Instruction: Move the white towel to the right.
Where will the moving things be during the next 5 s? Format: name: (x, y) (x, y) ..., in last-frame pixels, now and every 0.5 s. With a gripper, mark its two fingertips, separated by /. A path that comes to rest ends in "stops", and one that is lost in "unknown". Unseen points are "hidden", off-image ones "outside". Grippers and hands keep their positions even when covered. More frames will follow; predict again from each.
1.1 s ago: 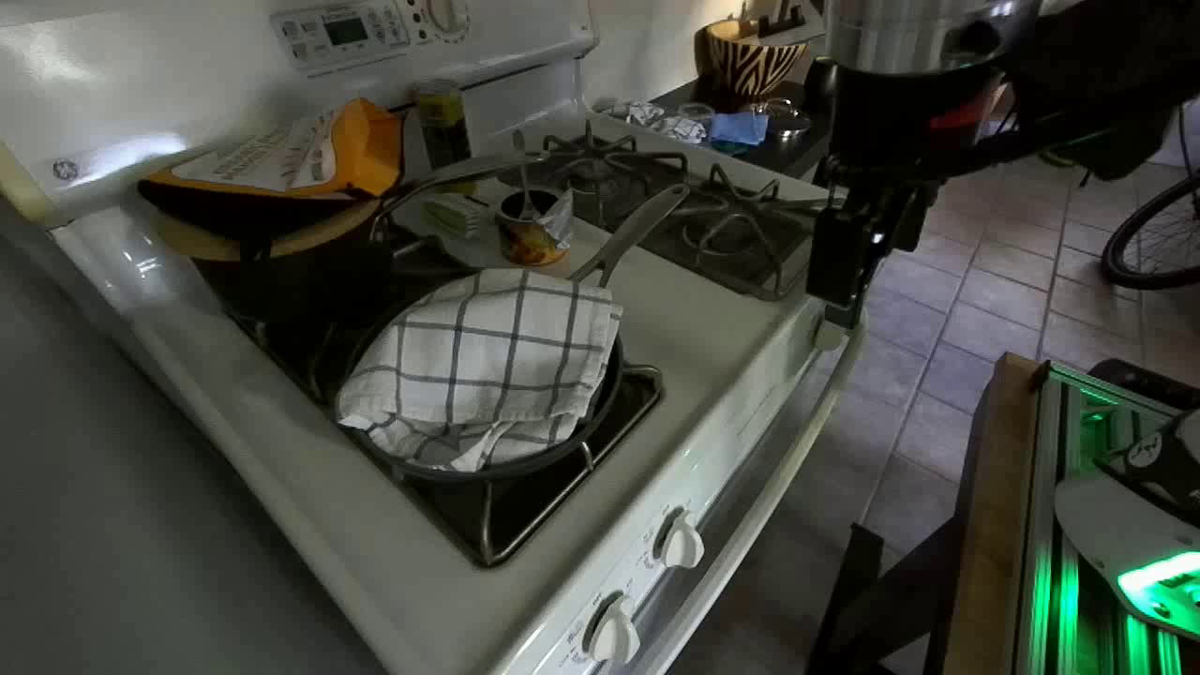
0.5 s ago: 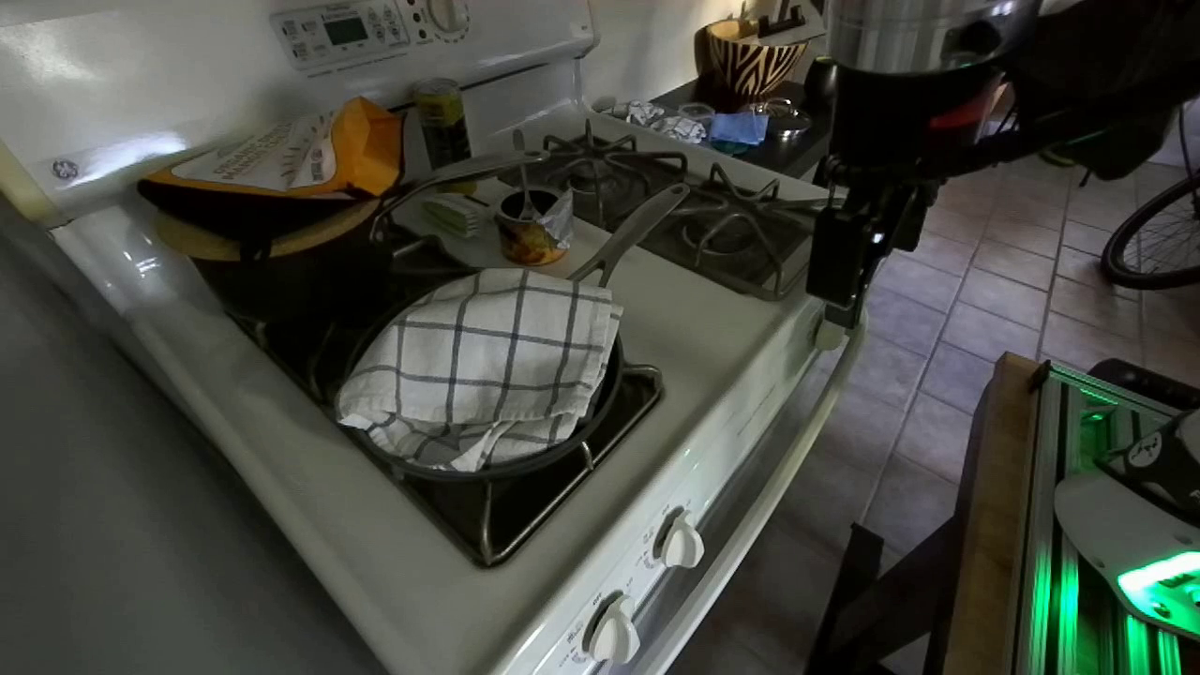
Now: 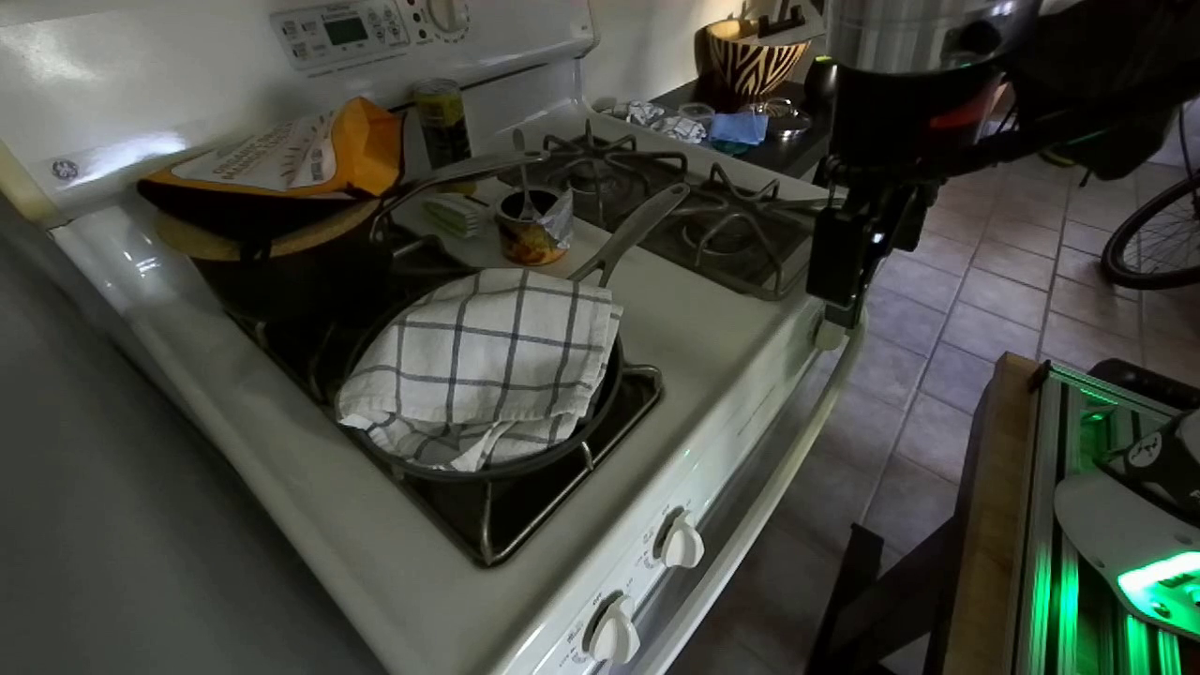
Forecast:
black robot gripper: (838, 324)/(857, 296) (832, 315)/(853, 287) (769, 204)/(821, 184) (722, 120)/(767, 94) (711, 111)/(752, 86) (672, 150)/(708, 120) (611, 215)/(642, 180) (550, 281)/(576, 240) (538, 311)/(560, 276) (530, 339)/(546, 310) (525, 330)/(533, 318)

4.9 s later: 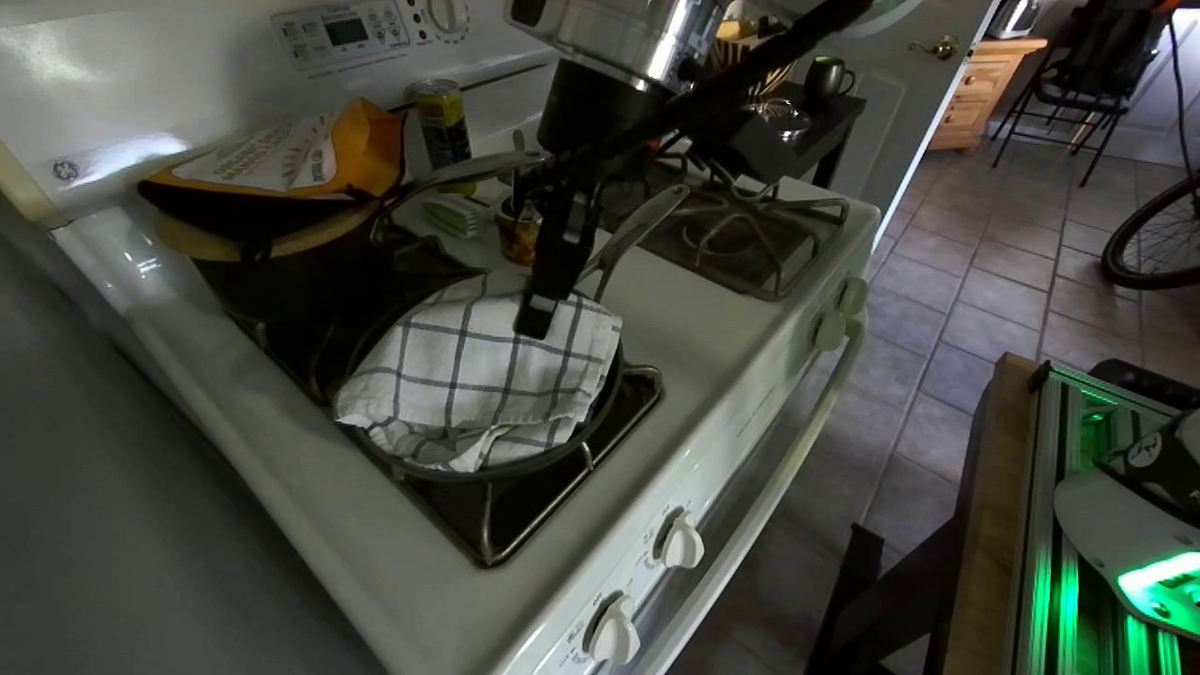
white checkered towel: (484, 369) (460, 332) (471, 137) (606, 135) (741, 133) (830, 134) (816, 148) (771, 171) (744, 208) (742, 210) (747, 197)
black robot gripper: (529, 336)/(536, 324) (506, 281)/(513, 270) (527, 81)/(534, 73) (656, 84)/(664, 78) (786, 88)/(793, 83) (870, 94)/(878, 90) (850, 108)/(857, 104) (801, 135)/(808, 131) (773, 171)/(780, 167) (767, 183)/(778, 180) (768, 176)/(791, 174)

